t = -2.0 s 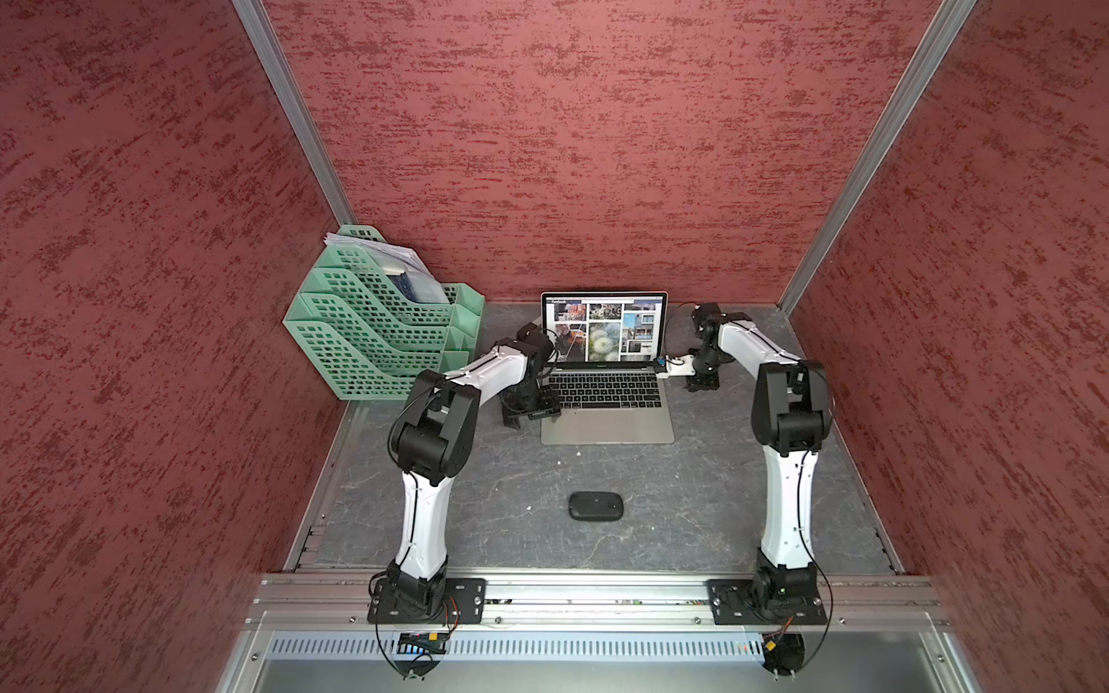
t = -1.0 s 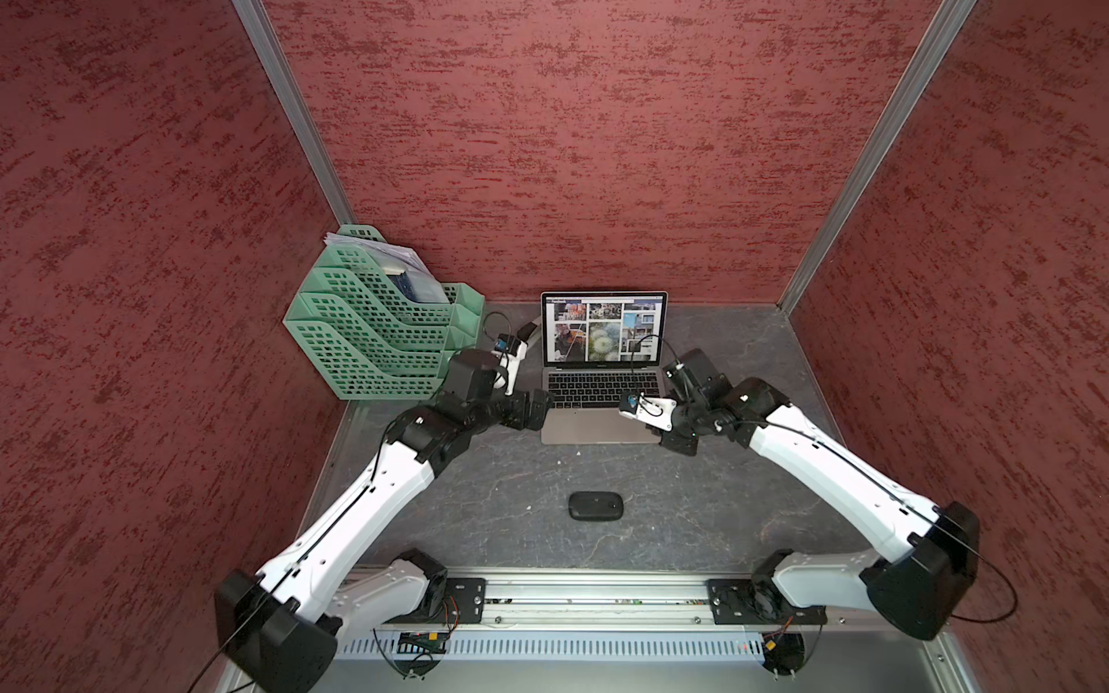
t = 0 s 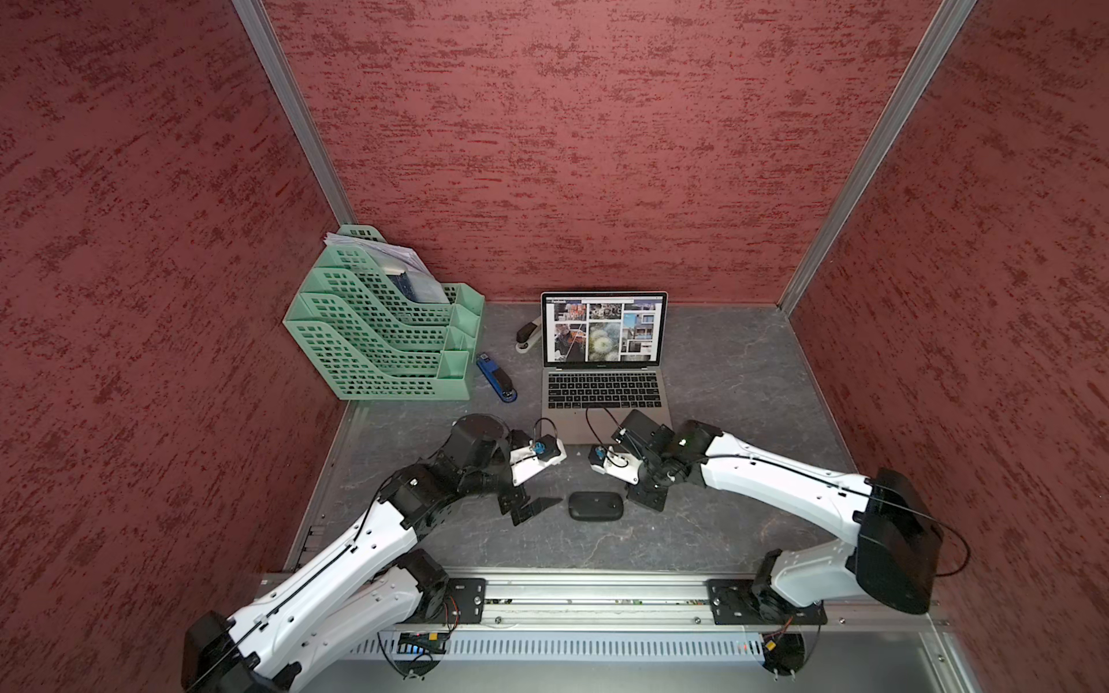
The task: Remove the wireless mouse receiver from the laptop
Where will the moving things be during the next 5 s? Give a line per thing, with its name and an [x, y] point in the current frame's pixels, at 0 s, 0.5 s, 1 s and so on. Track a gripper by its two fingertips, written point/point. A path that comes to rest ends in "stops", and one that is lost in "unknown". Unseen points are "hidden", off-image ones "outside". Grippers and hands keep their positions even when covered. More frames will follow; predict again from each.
robot's right gripper: [633, 494]/[635, 487] [627, 499]/[629, 492] [623, 511]/[625, 504] stops

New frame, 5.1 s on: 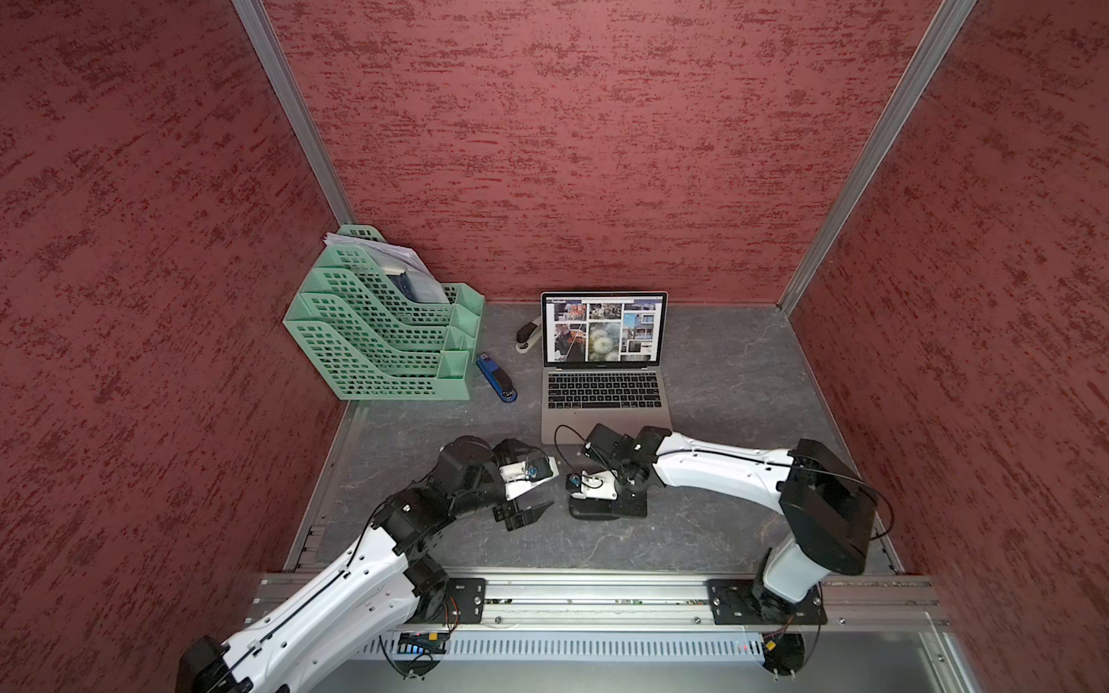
robot's left gripper: [537, 451]/[552, 502] [537, 452]/[551, 503] [537, 452]/[551, 503] [537, 451]/[551, 503] [576, 431]/[598, 470] [574, 484]/[591, 535] [583, 481]/[597, 528] [584, 479]/[600, 525] [588, 489]/[602, 537] [585, 495]/[597, 541] [584, 500]/[595, 540]
robot's right gripper: [620, 507]/[620, 500] [620, 512]/[621, 496] [621, 516]/[622, 492] [634, 486]/[645, 441] [652, 454]/[673, 435] [655, 457]/[679, 436] [653, 456]/[677, 433] [651, 455]/[673, 433] [650, 456]/[672, 433] [650, 457]/[671, 434] [644, 457]/[664, 436]

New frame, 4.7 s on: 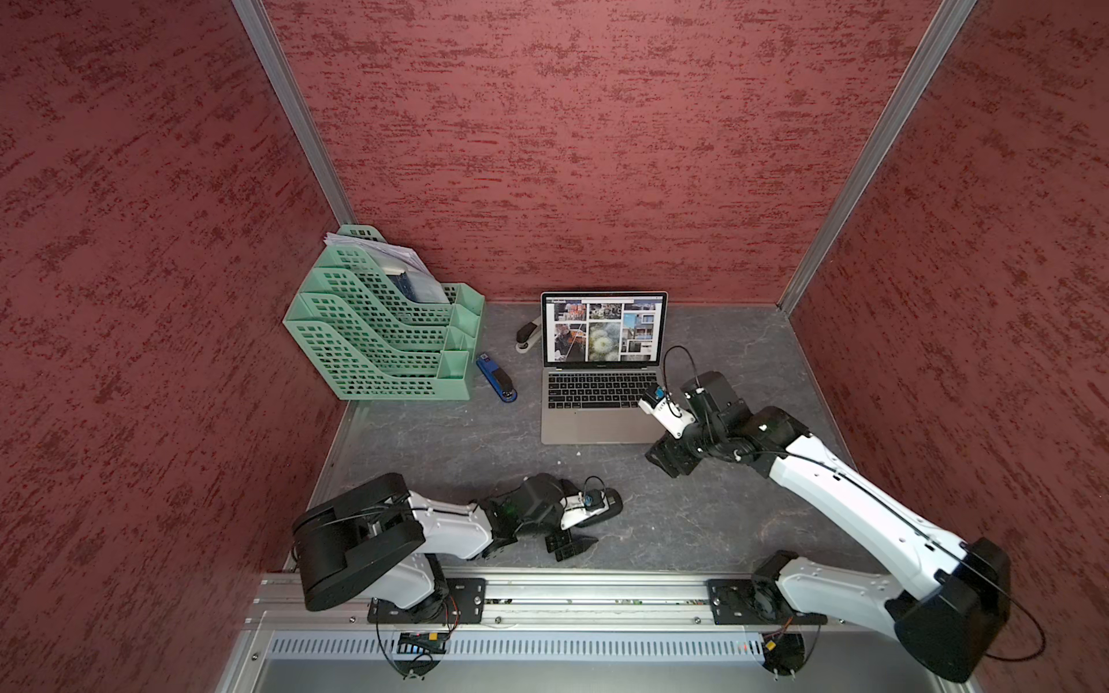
robot's right gripper: [648, 457]/[668, 435] [643, 457]/[662, 436] [642, 464]/[652, 450] [641, 462]/[641, 461] [636, 465]/[636, 465] [627, 489]/[628, 488] [619, 500]/[619, 499] stops

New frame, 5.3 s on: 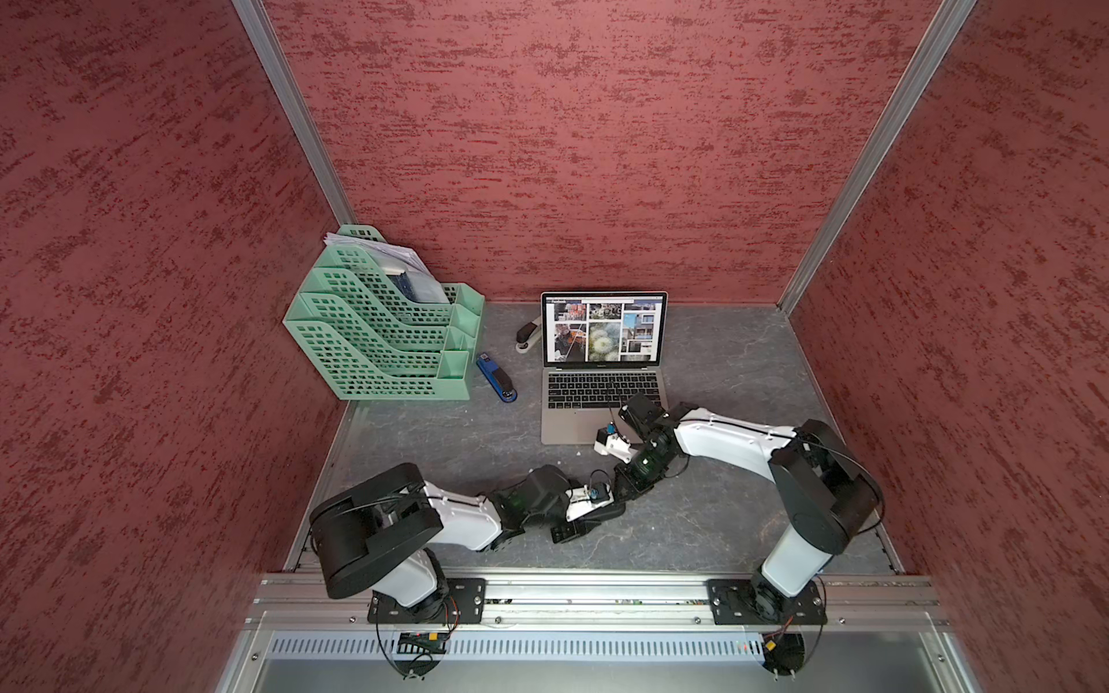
black wireless mouse: [598, 509] [598, 509] [597, 510] [596, 486] [597, 454] [599, 459] [602, 457] stops
robot's left gripper: [591, 496]/[598, 524] [591, 496]/[598, 524] [590, 496]/[597, 525] [585, 479]/[593, 507] [589, 449]/[596, 473] [591, 458]/[595, 478] [594, 464]/[598, 483] [599, 459]/[602, 478] [600, 460]/[603, 478] [600, 461]/[603, 478] [601, 451]/[606, 480]
robot's right gripper: [615, 502]/[615, 502] [614, 502]/[615, 501] [614, 464]/[615, 463] [648, 448]/[682, 423] [650, 482]/[658, 435] [630, 494]/[624, 450] [620, 482]/[614, 442] [611, 484]/[605, 454] [610, 481]/[604, 456] stops

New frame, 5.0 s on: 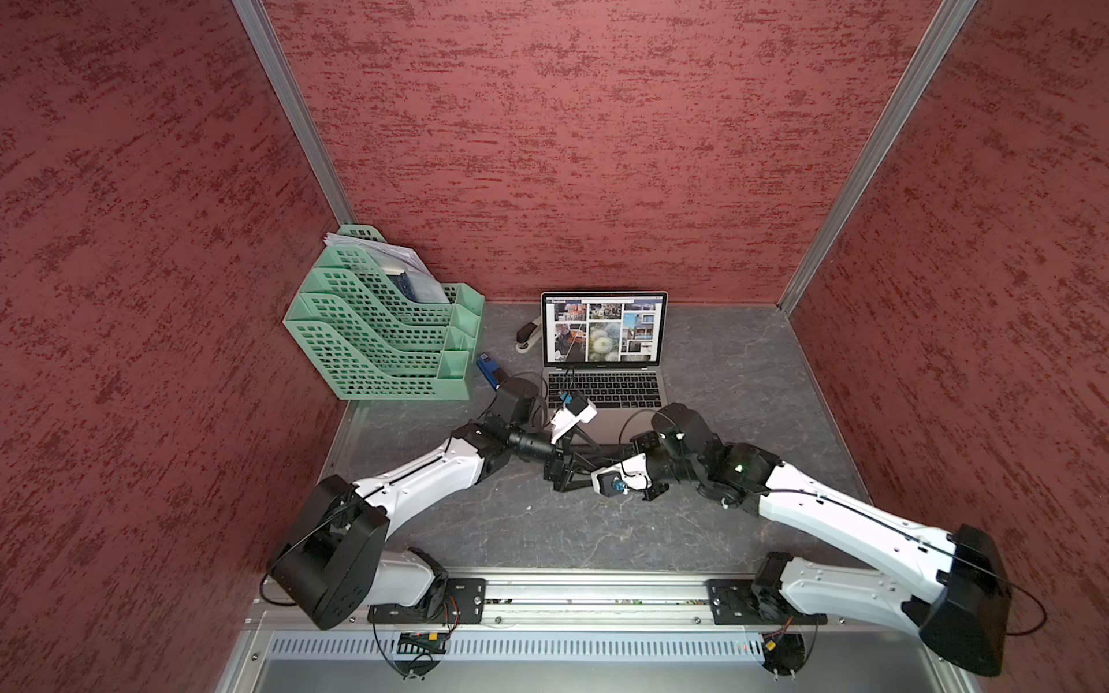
black wireless mouse: [607, 454] [627, 437] [664, 411] [681, 408] [688, 408] [691, 411] stops
robot's left gripper: [601, 451]/[606, 480] [565, 425]/[586, 462] [538, 393]/[571, 426] stops
robot's right gripper: [607, 473]/[604, 458] [618, 460]/[620, 446] [663, 407]/[671, 408] [685, 402]/[690, 408] [686, 404]/[691, 410] [691, 410]/[698, 415] [691, 414]/[701, 423] [691, 400]/[717, 421] [688, 393]/[725, 408] [684, 405]/[724, 412] [677, 420]/[716, 428]

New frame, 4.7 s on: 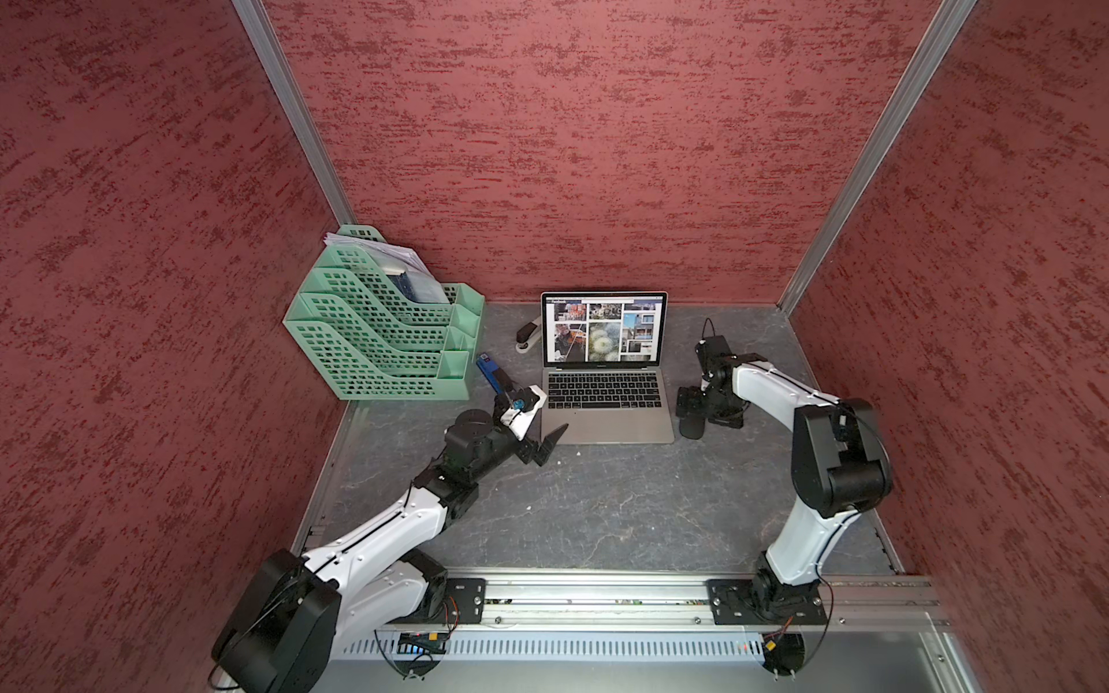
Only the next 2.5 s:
robot's left gripper: [533, 393]/[566, 425] [532, 393]/[565, 424] [532, 393]/[565, 424] [532, 393]/[565, 425] [524, 387]/[560, 418] [433, 389]/[480, 389]
robot's right gripper: [682, 415]/[722, 423] [681, 420]/[711, 426] [682, 419]/[707, 420] [678, 419]/[710, 418] [679, 407]/[719, 407] [704, 405]/[746, 404]

